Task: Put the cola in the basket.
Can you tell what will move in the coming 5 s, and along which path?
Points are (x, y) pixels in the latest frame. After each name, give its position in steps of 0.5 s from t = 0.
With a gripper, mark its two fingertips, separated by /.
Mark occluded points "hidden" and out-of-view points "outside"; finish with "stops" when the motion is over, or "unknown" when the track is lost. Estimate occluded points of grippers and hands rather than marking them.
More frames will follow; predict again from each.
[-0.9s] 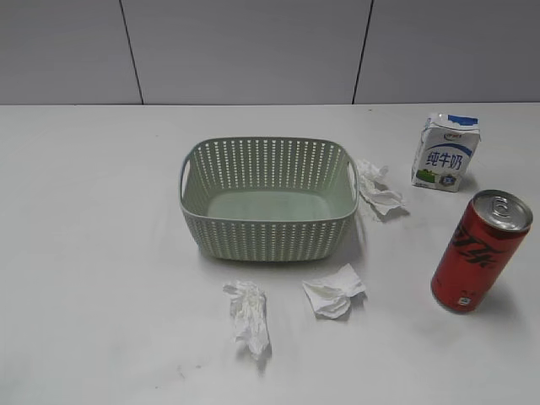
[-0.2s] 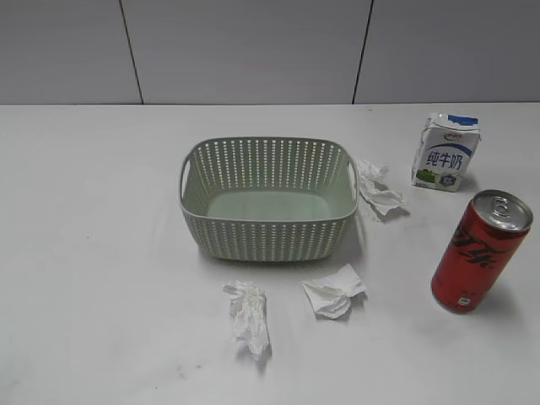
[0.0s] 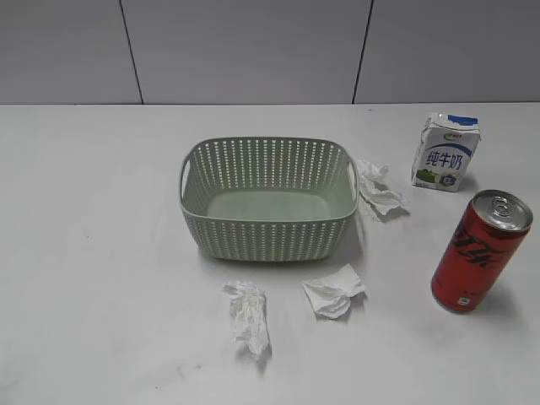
red cola can: (479, 251) (479, 251) (479, 251) (478, 252) (476, 252) (435, 231) (367, 195) (299, 160) (275, 182) (269, 186) (264, 186)
robot's right gripper: outside outside (480, 202)/outside (467, 232)/(529, 229) (457, 250)/(506, 248) (465, 201)/(511, 195) (413, 57)/(459, 48) (275, 127)/(311, 106) (254, 192)/(283, 169) (246, 203)/(283, 174) (264, 128)/(310, 106)

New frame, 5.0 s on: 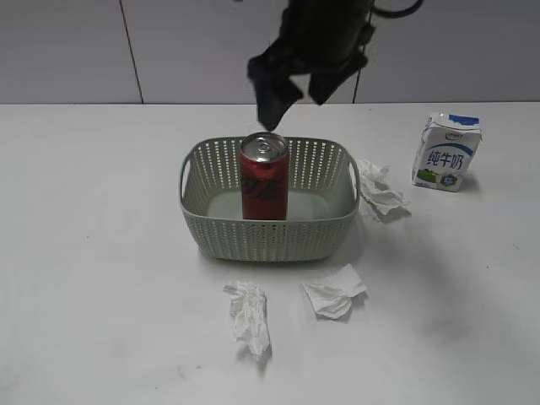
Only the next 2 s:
robot's right gripper: (264, 128)/(310, 106) (408, 78)/(457, 76) (513, 105)/outside outside outside

